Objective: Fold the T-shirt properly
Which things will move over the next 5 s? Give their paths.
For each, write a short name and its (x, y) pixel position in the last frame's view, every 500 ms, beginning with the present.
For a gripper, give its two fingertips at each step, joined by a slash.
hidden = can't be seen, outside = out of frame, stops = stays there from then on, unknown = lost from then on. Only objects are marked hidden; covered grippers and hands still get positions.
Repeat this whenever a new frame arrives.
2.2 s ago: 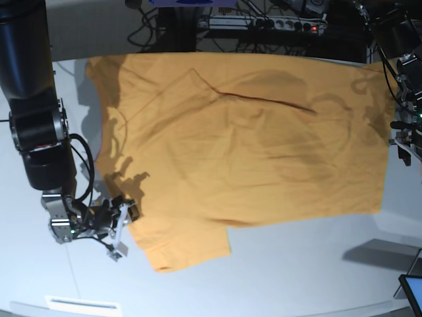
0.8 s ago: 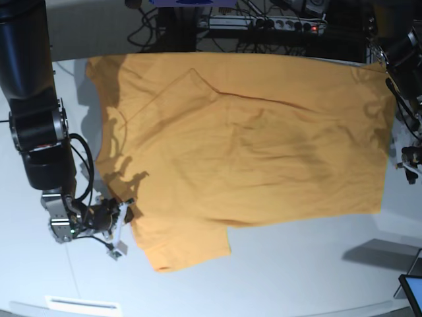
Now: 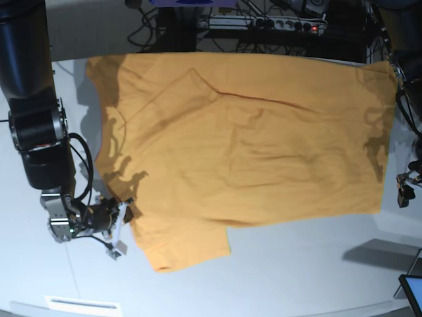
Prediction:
robot's left gripper: (421, 200)/(399, 205) (410, 194)/(388, 201) (400, 186)/(378, 192) (410, 205)/(386, 208) outside/(406, 202) (408, 194)/(386, 201) (398, 186)/(376, 192) (388, 182)/(366, 187) (383, 184)/(361, 189) (380, 185)/(358, 189) (378, 187)/(357, 191)

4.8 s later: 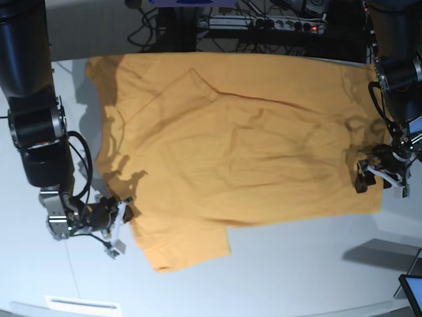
robot's left gripper: (378, 187)/(356, 190) (394, 184)/(371, 189) (389, 186)/(366, 191) (378, 186)/(355, 189) (378, 186)/(356, 189) (378, 185)/(356, 188) (367, 182)/(365, 182) (376, 186)/(375, 186) (385, 196)/(384, 196) (386, 185)/(384, 185) (384, 183)/(383, 183)
robot's right gripper: (128, 214)/(127, 214) (126, 214)/(125, 214) (126, 214)/(125, 214) (126, 213)/(125, 213) (126, 213)/(125, 213) (125, 213)/(124, 214) (123, 213)/(123, 213) (127, 211)/(126, 211) (126, 220)/(125, 221) (115, 225)/(114, 225) (108, 220)/(108, 221)

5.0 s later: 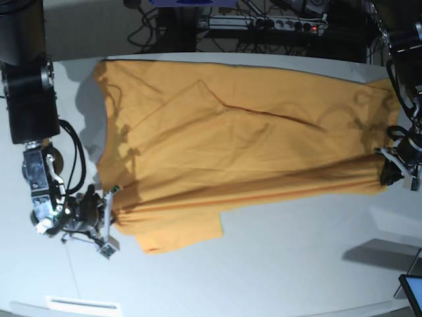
orange T-shirt: (235, 143) (234, 138) (231, 130) (231, 123) (234, 117) (237, 113) (240, 109) (239, 107) stops
robot's left gripper: (384, 183)/(383, 183) (390, 170)/(388, 170) (383, 157)/(382, 157) (383, 148)/(382, 147) (383, 131)/(382, 131) (384, 125)/(382, 124) (393, 118)/(391, 117) (403, 122)/(385, 113) (418, 127)/(394, 119) (411, 143)/(410, 143) (391, 134)/(391, 134)
robot's right gripper: (108, 220)/(108, 221) (100, 214)/(99, 215) (85, 186)/(85, 186) (84, 163)/(83, 163) (98, 138)/(97, 138) (104, 123)/(103, 123) (113, 116)/(102, 122) (104, 114)/(93, 120) (90, 123)/(78, 126) (86, 139)/(84, 139) (114, 131)/(113, 131)

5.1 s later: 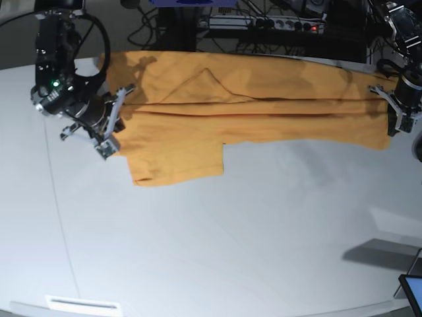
orange T-shirt: (237, 107) (237, 107) (240, 110) (240, 120) (224, 139) (198, 160) (174, 162) (168, 160) (157, 154) (141, 146) (149, 149)
robot's left gripper: (389, 131)/(389, 131) (384, 101)/(384, 101) (383, 98)/(383, 98) (373, 103)/(373, 103) (352, 117)/(351, 117) (326, 139)/(326, 139) (309, 136)/(309, 136) (309, 134)/(309, 134) (350, 131)/(350, 131) (342, 147)/(342, 147) (306, 152)/(306, 152)
robot's right gripper: (120, 127)/(120, 127) (136, 112)/(136, 113) (143, 111)/(142, 111) (141, 123)/(141, 123) (104, 146)/(104, 146) (82, 156)/(82, 156) (56, 155)/(56, 155) (48, 153)/(48, 153) (33, 145)/(33, 145) (34, 133)/(34, 133) (45, 140)/(45, 140)

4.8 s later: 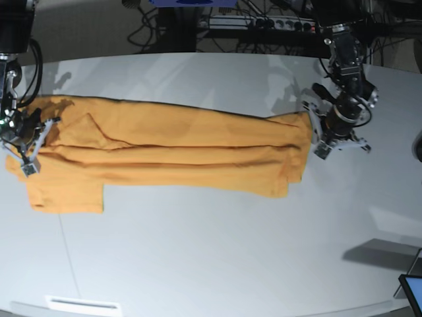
orange T-shirt: (149, 149) (149, 149) (151, 149) (160, 147) (164, 146) stops
robot's left gripper: (317, 144)/(317, 144) (307, 168)/(307, 168) (278, 157)/(278, 157) (306, 148)/(306, 148) (315, 150)/(315, 150) (316, 150)/(316, 149) (328, 168)/(328, 168) (342, 180)/(330, 174) (344, 185)/(333, 178) (356, 183)/(345, 177) (355, 178)/(344, 172)
robot's right gripper: (45, 140)/(45, 140) (45, 140)/(44, 140) (45, 140)/(45, 140) (48, 141)/(43, 142) (54, 137)/(49, 140) (41, 152)/(30, 157) (43, 184)/(31, 188) (63, 190)/(53, 195) (68, 200)/(57, 204) (57, 207)/(46, 210) (52, 202)/(41, 204)

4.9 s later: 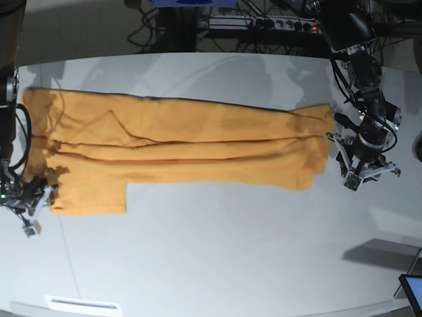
robot's left gripper: (355, 178)/(344, 172) (355, 178)/(344, 172) (356, 178)/(345, 172) (356, 178)/(345, 172) (356, 178)/(345, 172) (356, 178)/(345, 172) (356, 178)/(345, 172) (356, 170)/(345, 164) (356, 170)/(345, 164) (359, 170)/(348, 164) (362, 167)/(351, 161)
robot's right gripper: (52, 202)/(41, 205) (62, 204)/(50, 207) (57, 206)/(56, 207) (58, 208)/(54, 209) (64, 208)/(46, 212) (67, 215)/(42, 222) (69, 215)/(45, 219) (74, 211)/(50, 216) (65, 215)/(40, 217) (65, 207)/(41, 207) (66, 206)/(60, 206)

